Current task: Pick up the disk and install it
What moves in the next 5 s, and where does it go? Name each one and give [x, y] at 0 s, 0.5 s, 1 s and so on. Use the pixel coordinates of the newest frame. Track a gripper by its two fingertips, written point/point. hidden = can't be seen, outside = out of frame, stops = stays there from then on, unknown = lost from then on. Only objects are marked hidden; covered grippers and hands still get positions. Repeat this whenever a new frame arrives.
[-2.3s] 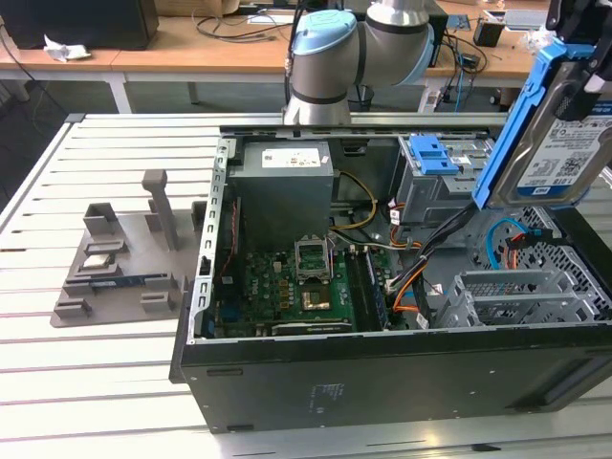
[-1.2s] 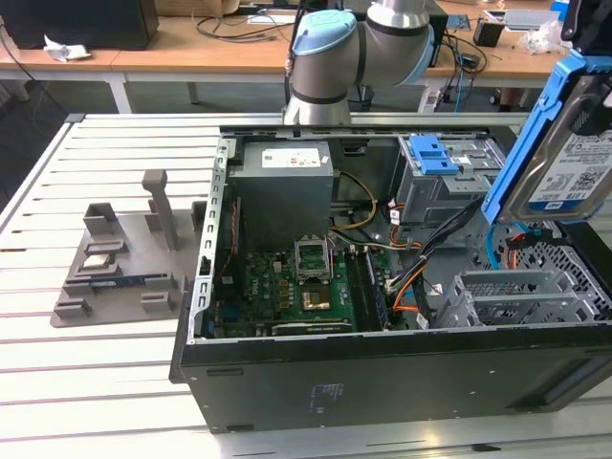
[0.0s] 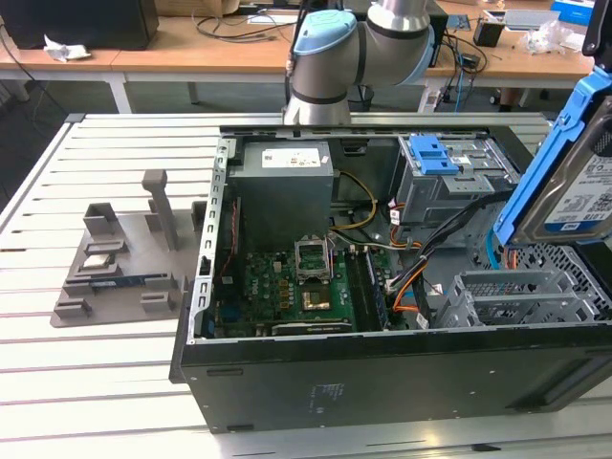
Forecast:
hard drive in blue caddy: [600, 165] [604, 171] [609, 179] [608, 189] [599, 200] [585, 205] [583, 207] [582, 208] [582, 208] [576, 213] [570, 218]
gripper: [575, 130]/[596, 151] [582, 136]/[604, 158] [590, 144]/outside [605, 158]/outside [588, 165]/[608, 191] [563, 173]/[580, 198] [560, 176]/[577, 201] [560, 176]/[577, 201] [560, 176]/[577, 201] [559, 177]/[576, 201] [555, 183]/[571, 207]

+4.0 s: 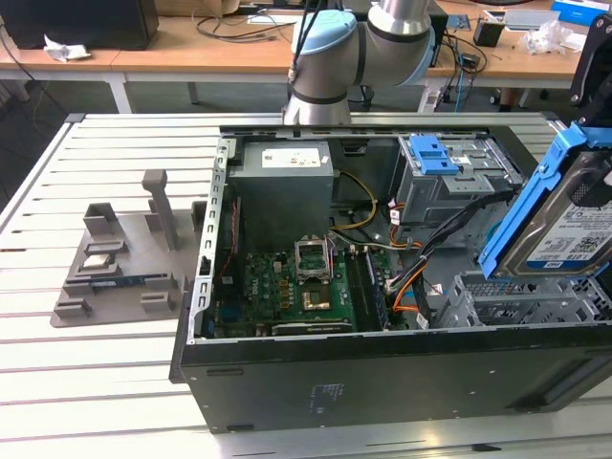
hard drive in blue caddy: [582, 208] [576, 213] [570, 218] [563, 223] [557, 228] [550, 236] [542, 246] [533, 257] [530, 262] [526, 268] [512, 289]
gripper: [560, 176]/[577, 201] [559, 177]/[576, 201] [555, 183]/[571, 207] [547, 191]/[562, 215] [536, 195]/[550, 218] [530, 204]/[544, 227] [523, 215]/[536, 238] [515, 227]/[527, 250] [512, 232]/[523, 255] stops

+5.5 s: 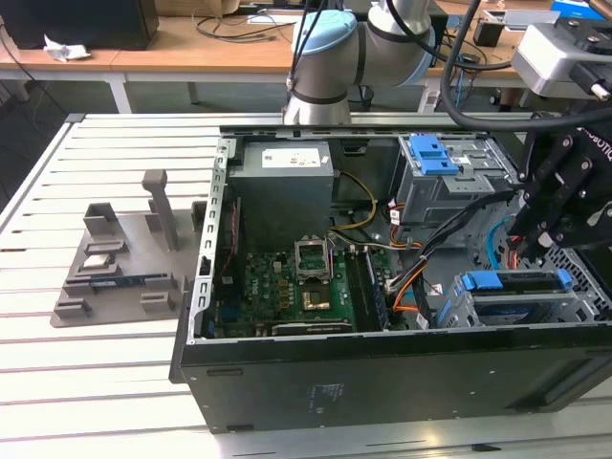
gripper: [511, 230]/[525, 258] [515, 241]/[518, 247] [517, 244]/[517, 244] [534, 243]/[534, 243] [543, 248]/[543, 248] [545, 248]/[545, 248] [545, 248]/[545, 248] [539, 237]/[551, 259] [547, 231]/[560, 252] [530, 221]/[541, 240] [529, 225]/[539, 243]

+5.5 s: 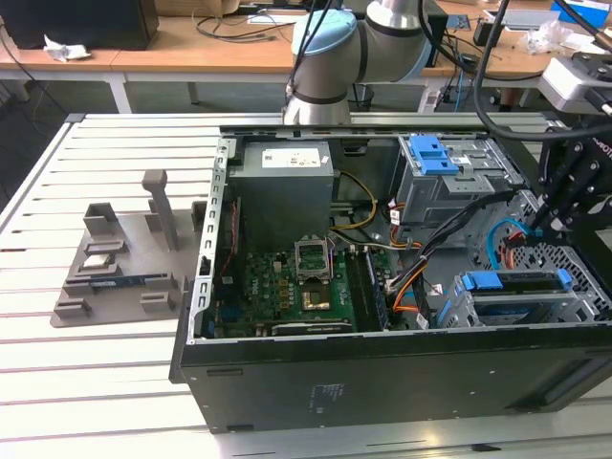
black power connector with orange wires: [521, 241] [523, 242] [526, 245] [536, 258] [536, 264] [534, 268] [532, 270] [531, 272] [531, 272] [533, 272] [537, 273]
gripper: [530, 228]/[538, 241] [532, 232]/[535, 237] [538, 241]/[541, 246] [541, 257]/[544, 263] [536, 262]/[539, 267] [534, 264]/[537, 269] [532, 267]/[535, 272] [530, 269]/[532, 274] [529, 269]/[532, 275] [528, 267]/[533, 278] [536, 255]/[542, 265]

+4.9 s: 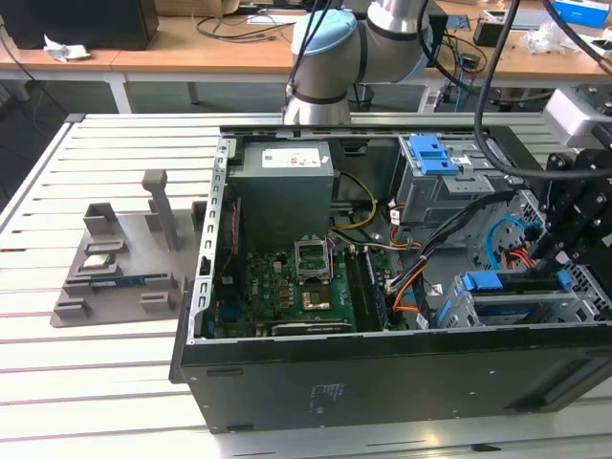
gripper: [535, 257]/[541, 268] [548, 248]/[548, 248] [554, 240]/[554, 240] [554, 240]/[554, 240] [549, 232]/[559, 248] [534, 226]/[543, 241] [536, 222]/[546, 237] [529, 229]/[538, 245] [525, 234]/[534, 249] [528, 239]/[531, 244] [528, 243]/[531, 248]

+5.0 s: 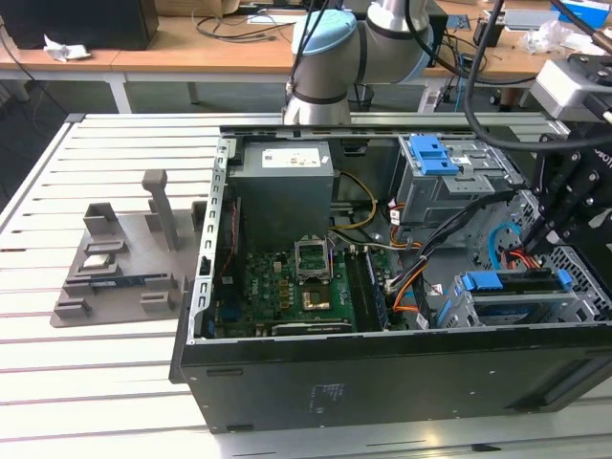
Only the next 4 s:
blue SATA data cable: [509, 240] [507, 243] [505, 247] stops
gripper: [528, 243]/[531, 248] [525, 255]/[528, 260] [522, 260]/[525, 265] [520, 264]/[523, 268] [516, 267]/[519, 272] [517, 268]/[520, 273] [516, 269]/[519, 274] [515, 267]/[521, 277] [525, 253]/[530, 263]

